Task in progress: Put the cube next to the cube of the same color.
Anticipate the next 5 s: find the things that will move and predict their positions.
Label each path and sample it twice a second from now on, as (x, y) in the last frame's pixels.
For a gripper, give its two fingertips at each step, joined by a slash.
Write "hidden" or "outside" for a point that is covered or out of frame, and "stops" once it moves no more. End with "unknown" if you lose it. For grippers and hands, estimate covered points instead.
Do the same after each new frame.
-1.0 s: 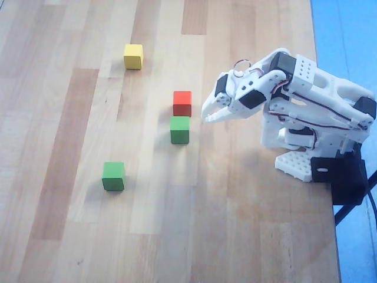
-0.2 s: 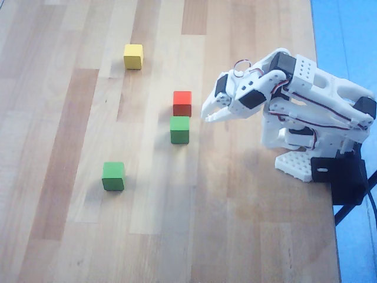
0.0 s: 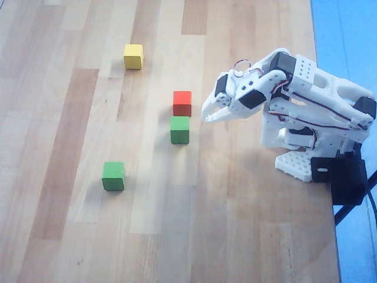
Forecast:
green cube: (180, 130) (180, 130) (180, 130) (180, 130) (180, 130) (180, 130) (160, 131) (140, 132) (123, 135) (119, 143) (117, 147)
white robot gripper: (203, 117)/(206, 121) (203, 117)/(206, 121) (199, 113)/(202, 117) (185, 118)/(200, 120) (171, 122)/(199, 123) (157, 127)/(197, 126) (140, 130)/(176, 130) (123, 133)/(154, 133) (109, 137)/(136, 137) (105, 145)/(131, 144) (103, 150)/(128, 148)

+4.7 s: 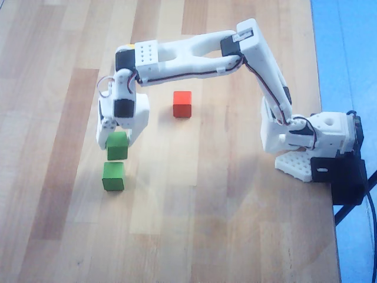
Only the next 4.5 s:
green cube: (117, 146) (116, 148) (115, 151) stops
white robot gripper: (103, 149)/(129, 146) (102, 151)/(128, 149) (98, 149)/(130, 149) (96, 128)/(140, 132) (124, 76)/(153, 87) (165, 98)/(180, 105) (199, 117)/(202, 121) (204, 121)/(207, 124) stops

